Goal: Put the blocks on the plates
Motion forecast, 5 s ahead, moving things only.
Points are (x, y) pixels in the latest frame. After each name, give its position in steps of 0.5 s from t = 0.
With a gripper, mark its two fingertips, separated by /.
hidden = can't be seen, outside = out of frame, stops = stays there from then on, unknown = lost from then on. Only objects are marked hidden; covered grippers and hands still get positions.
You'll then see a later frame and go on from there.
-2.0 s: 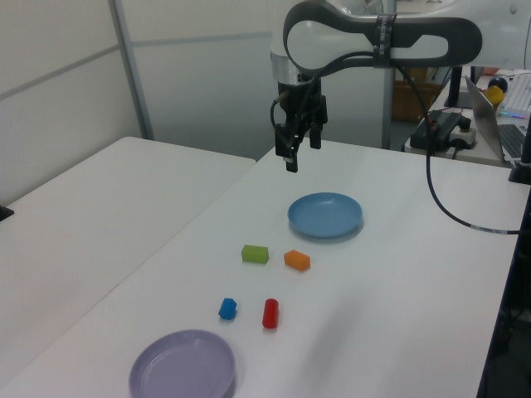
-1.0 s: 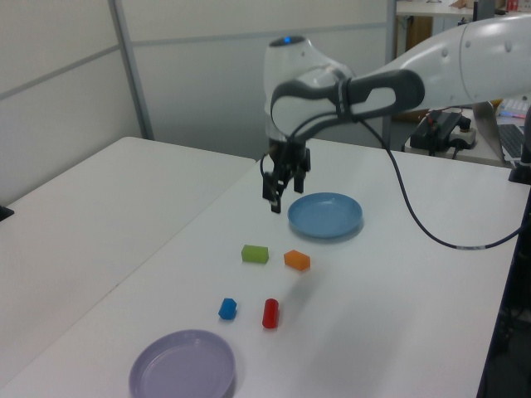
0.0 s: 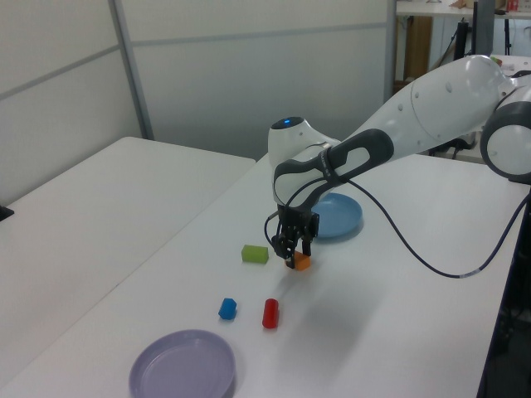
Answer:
orange block: (297, 260) (294, 251) (308, 188) (316, 208) (312, 217) (306, 217) stops
green block: (255, 254) (255, 254) (255, 254) (255, 254) (255, 254) (255, 254) (255, 253) (256, 251) (290, 215) (319, 211) (330, 221)
gripper: (308, 255)/(292, 267) (301, 250)/(293, 256) (315, 187)/(306, 192) (325, 204)/(317, 210) (331, 200)/(314, 212) (280, 225)/(259, 245) (269, 247)/(250, 264) (263, 254)/(255, 261) (294, 212)/(287, 218) (329, 212)/(322, 218) (336, 212)/(323, 223)

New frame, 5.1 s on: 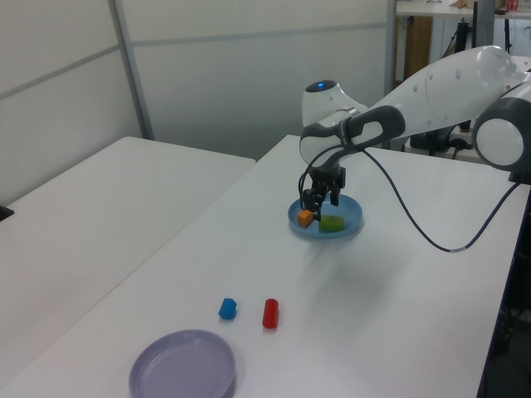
red cylinder block: (270, 313) (270, 313) (270, 313) (270, 313) (270, 313) (270, 313) (271, 313) (266, 306) (238, 301) (200, 364) (191, 374)
gripper: (335, 207)/(321, 220) (286, 223)/(265, 240) (258, 261)/(239, 283) (277, 277)/(265, 302) (281, 295)/(273, 324) (281, 290)/(274, 320) (278, 295)/(272, 326) (277, 304)/(274, 325) (244, 287)/(238, 308) (200, 365)/(190, 389) (197, 355)/(183, 388)

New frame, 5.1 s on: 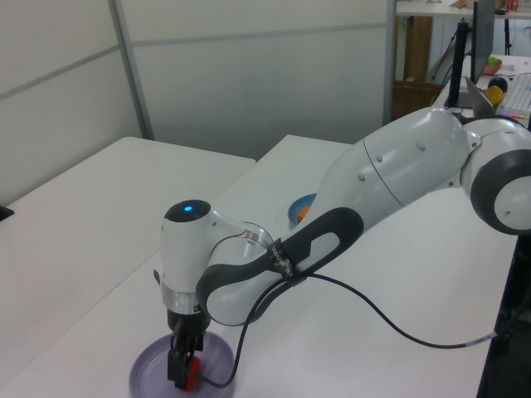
red cylinder block: (190, 373) (190, 373) (190, 373) (191, 373) (191, 373) (191, 373) (194, 374) (200, 377) (206, 380) (209, 381) (211, 382)
blue hexagonal block: hidden (227, 308) (228, 309) (228, 309) (213, 306) (188, 335) (182, 348) stops
gripper: (197, 351)/(181, 386) (217, 282)/(200, 313) (245, 286)/(232, 316) (236, 307)/(227, 324) (222, 302)/(215, 313) (195, 342)/(188, 356) (186, 328)/(170, 357) (192, 317)/(173, 350) (278, 221)/(252, 246) (325, 169)/(297, 189) (333, 156)/(306, 174)

